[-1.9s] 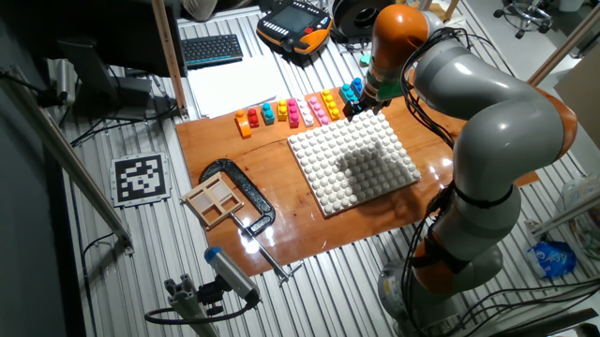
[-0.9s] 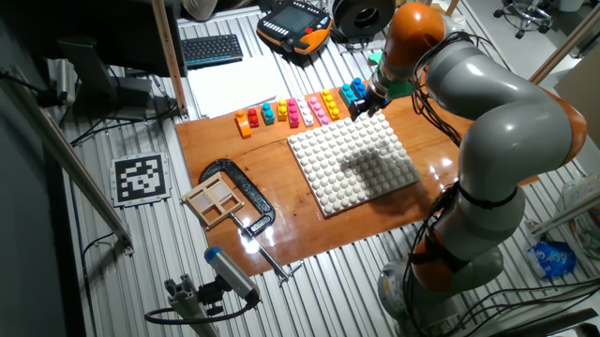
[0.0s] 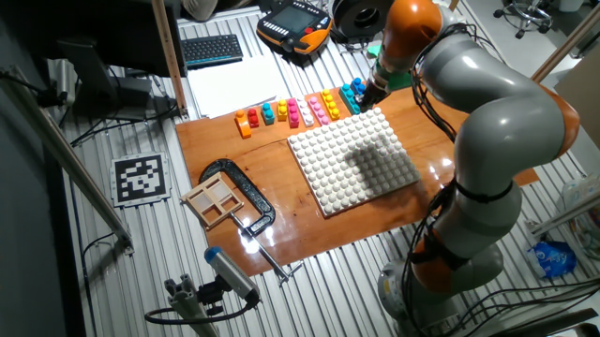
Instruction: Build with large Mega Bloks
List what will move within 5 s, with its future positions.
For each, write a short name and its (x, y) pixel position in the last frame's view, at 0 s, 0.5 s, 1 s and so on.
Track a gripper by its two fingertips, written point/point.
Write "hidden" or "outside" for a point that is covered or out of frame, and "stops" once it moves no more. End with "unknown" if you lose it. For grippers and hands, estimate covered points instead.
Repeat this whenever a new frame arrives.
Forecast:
gripper: (363, 113)/(364, 113) (365, 106)/(365, 106) (365, 101)/(365, 101) (364, 103)/(364, 103) (361, 104)/(361, 104) (361, 104)/(361, 104) (361, 104)/(361, 104) (361, 99)/(361, 99) (359, 91)/(359, 91) (361, 85)/(361, 85) (362, 84)/(362, 84)

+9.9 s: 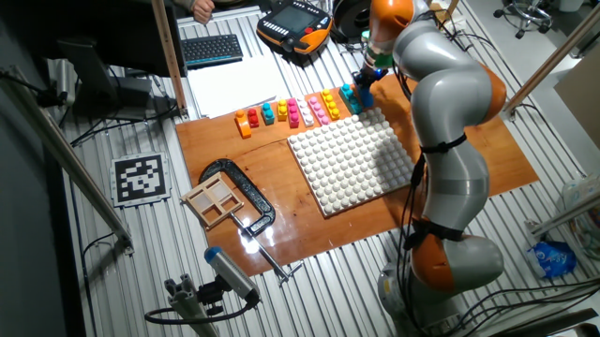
long blue block: (364, 93) (367, 91) (367, 91) (369, 92) (377, 100) (380, 104) (383, 109) (383, 109) (384, 112) (384, 116) (385, 118)
gripper: (361, 89)/(367, 88) (365, 88)/(371, 87) (365, 88)/(371, 87) (367, 89)/(373, 87) (376, 99)/(381, 98) (380, 107)/(386, 106) (382, 108)/(387, 106) (382, 108)/(388, 106) (383, 114)/(389, 113) stops

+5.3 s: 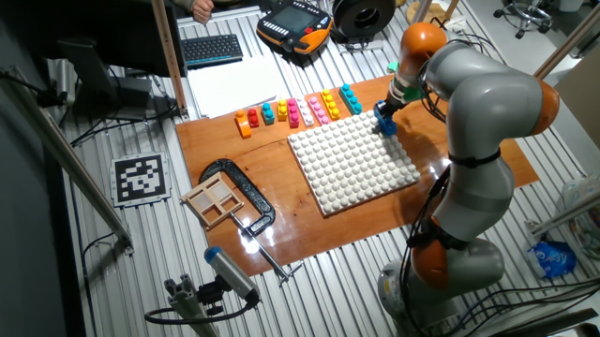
gripper: (383, 118)/(388, 117) (382, 120)/(388, 119) (382, 122)/(387, 120) (381, 123)/(387, 121) (380, 122)/(388, 120) (377, 116)/(389, 113) (377, 111)/(389, 108) (379, 111)/(386, 109) (379, 111)/(385, 109) (373, 108)/(380, 107) (359, 105)/(366, 103)

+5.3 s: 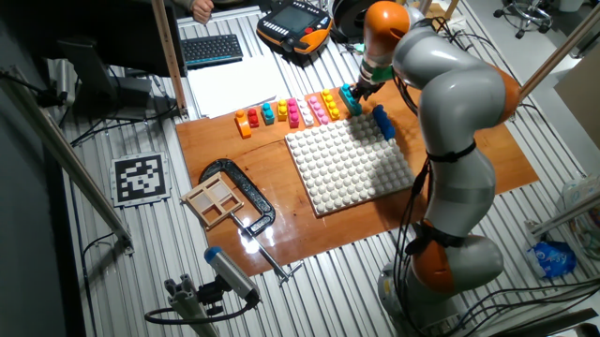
long teal block: (351, 99) (351, 99) (351, 99) (351, 100) (351, 101) (350, 101) (349, 101) (352, 99) (360, 104) (361, 105) (365, 111)
gripper: (357, 103)/(364, 101) (357, 103)/(364, 101) (353, 102)/(362, 99) (347, 100)/(358, 97) (345, 101)/(356, 98) (344, 101)/(353, 99) (347, 101)/(352, 99) (351, 99)/(357, 97) (357, 102)/(363, 101) (358, 103)/(364, 101) (360, 106)/(366, 104)

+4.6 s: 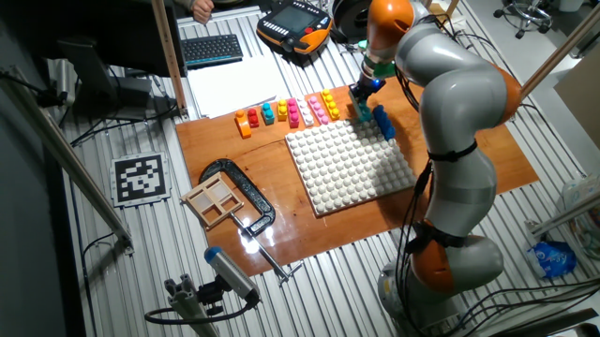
long teal block: (361, 105) (366, 112) (369, 120) (369, 126) stops
gripper: (358, 103)/(364, 101) (362, 108)/(368, 106) (367, 117)/(373, 115) (368, 123)/(374, 122) (368, 125)/(373, 123) (366, 126)/(372, 125) (365, 127)/(371, 126) (363, 126)/(370, 125) (357, 120)/(370, 118) (349, 114)/(362, 112) (349, 114)/(361, 111)

